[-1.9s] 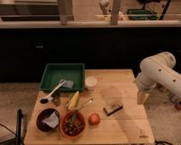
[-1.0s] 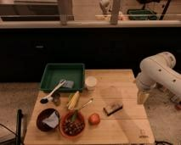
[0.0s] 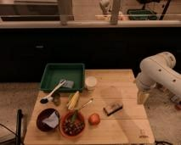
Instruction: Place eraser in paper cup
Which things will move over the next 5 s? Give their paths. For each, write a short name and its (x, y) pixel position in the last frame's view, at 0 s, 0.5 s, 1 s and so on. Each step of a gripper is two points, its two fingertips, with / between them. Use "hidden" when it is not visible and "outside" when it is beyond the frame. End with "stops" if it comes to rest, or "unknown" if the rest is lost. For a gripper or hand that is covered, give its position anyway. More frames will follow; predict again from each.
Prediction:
robot's right gripper: (140, 104)/(135, 84) (140, 104)/(135, 84) (140, 104)/(135, 84) (140, 104)/(135, 84) (140, 104)/(135, 84) (140, 104)/(135, 84) (137, 108)/(130, 88) (133, 111)/(125, 90) (130, 113)/(121, 93) (127, 115)/(119, 95) (125, 116)/(118, 97)

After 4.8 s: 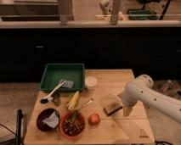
rectangular whiteboard eraser: (113, 108) (113, 108) (113, 108) (113, 108) (113, 108) (113, 107) (113, 105) (113, 102) (112, 100) (112, 98) (112, 96)
robot's right gripper: (125, 116)/(118, 97) (124, 117)/(117, 98) (123, 118)/(117, 99) (122, 118)/(117, 100) (120, 117)/(114, 98) (119, 116)/(111, 99) (116, 113)/(112, 104) (115, 109)/(115, 108) (118, 106)/(117, 105) (115, 101)/(115, 99) (112, 95)/(111, 94)

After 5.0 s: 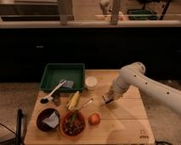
rectangular whiteboard eraser: (112, 96) (108, 94) (104, 91) (100, 89) (99, 88) (98, 86) (96, 83) (94, 80) (92, 79) (91, 79) (90, 79)
robot's right gripper: (112, 95)/(111, 94) (107, 93)/(106, 91) (102, 90)/(102, 89) (99, 88)/(98, 87) (98, 87)/(97, 86) (98, 85)/(97, 84) (98, 81)/(97, 81) (94, 79)/(93, 79) (91, 79)/(90, 79) (94, 81)/(86, 78) (98, 82)/(82, 75)

